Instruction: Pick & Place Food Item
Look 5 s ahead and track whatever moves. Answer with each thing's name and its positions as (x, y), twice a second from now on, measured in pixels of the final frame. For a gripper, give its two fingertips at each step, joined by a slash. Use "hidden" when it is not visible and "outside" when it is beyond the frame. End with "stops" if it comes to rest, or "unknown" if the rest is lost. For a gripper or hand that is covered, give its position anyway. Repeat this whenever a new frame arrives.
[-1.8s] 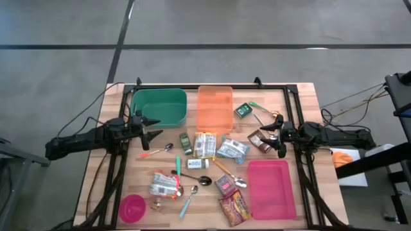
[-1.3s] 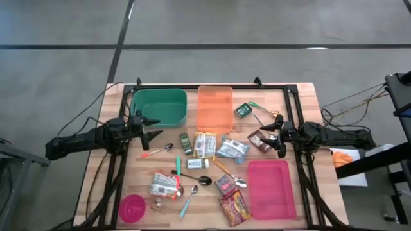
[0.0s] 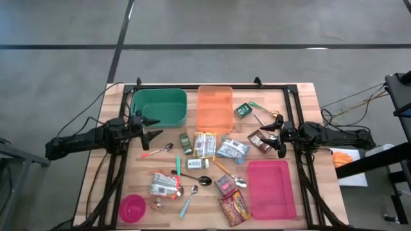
robot's right gripper: (260, 140)/(259, 129) (260, 140)/(259, 129) (260, 139)/(259, 129) (262, 136)/(261, 126) (262, 138)/(260, 129) (251, 142)/(251, 132) (242, 145)/(245, 135) (241, 153)/(244, 142) (236, 156)/(239, 146) (237, 160)/(239, 149) (234, 161)/(236, 150)

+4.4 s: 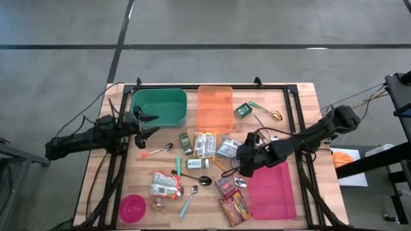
light blue snack packet: (232, 150) (231, 150) (231, 150) (231, 150) (231, 151) (234, 151) (250, 154) (261, 171) (265, 176) stops
robot's left gripper: (159, 117)/(160, 128) (160, 121)/(161, 131) (160, 124)/(162, 134) (158, 129)/(160, 139) stops
robot's right gripper: (236, 158)/(239, 147) (234, 161)/(236, 150) (235, 157)/(236, 154) (235, 155)/(235, 155) (235, 153)/(235, 153) (241, 150)/(241, 150) (259, 155)/(259, 155) (269, 173)/(269, 173) (272, 176)/(272, 176) stops

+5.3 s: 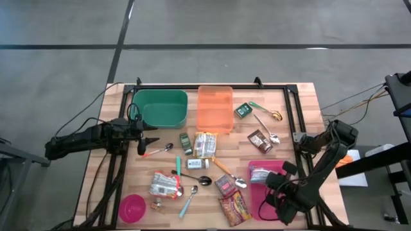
robot's right gripper: (271, 178)/(271, 178) (272, 178)/(272, 178) (272, 179)/(272, 179) (271, 179)/(271, 179) (271, 180)/(271, 179) (271, 180)/(271, 180) (271, 180)/(271, 180) (270, 188)/(272, 184) (266, 197)/(269, 187) (250, 207)/(254, 196) (237, 200)/(243, 191)

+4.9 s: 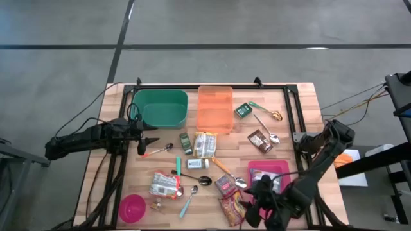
robot's right gripper: (239, 202)/(244, 192) (234, 199)/(239, 190) (232, 196)/(239, 189) (232, 196)/(239, 189) (234, 200)/(240, 192) (234, 200)/(240, 191) (232, 198)/(238, 190) (231, 198)/(236, 192) (234, 195)/(234, 195) stops

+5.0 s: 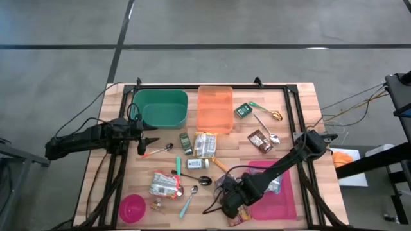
small purple box: (225, 185) (225, 185) (225, 185) (225, 183) (224, 180) (223, 178) stops
robot's right gripper: (234, 197)/(234, 197) (228, 203)/(229, 200) (225, 207)/(227, 195) (225, 209)/(226, 197) (222, 208)/(223, 196) (221, 204)/(223, 193) (220, 201)/(221, 196) (221, 199)/(221, 199) stops

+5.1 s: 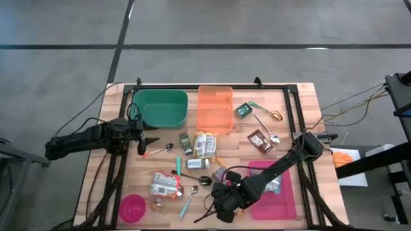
red and orange snack packet: (233, 201) (238, 196) (244, 191) (250, 189) hidden hidden hidden hidden hidden (266, 185) (266, 185)
robot's right gripper: (221, 197)/(221, 197) (225, 192)/(225, 192) (232, 183)/(232, 183) (244, 174)/(244, 174) (253, 171)/(253, 171) (259, 177)/(259, 177) (270, 172)/(270, 172) (272, 165)/(272, 165) (264, 168)/(268, 164) (261, 167)/(269, 159) (248, 164)/(256, 155)

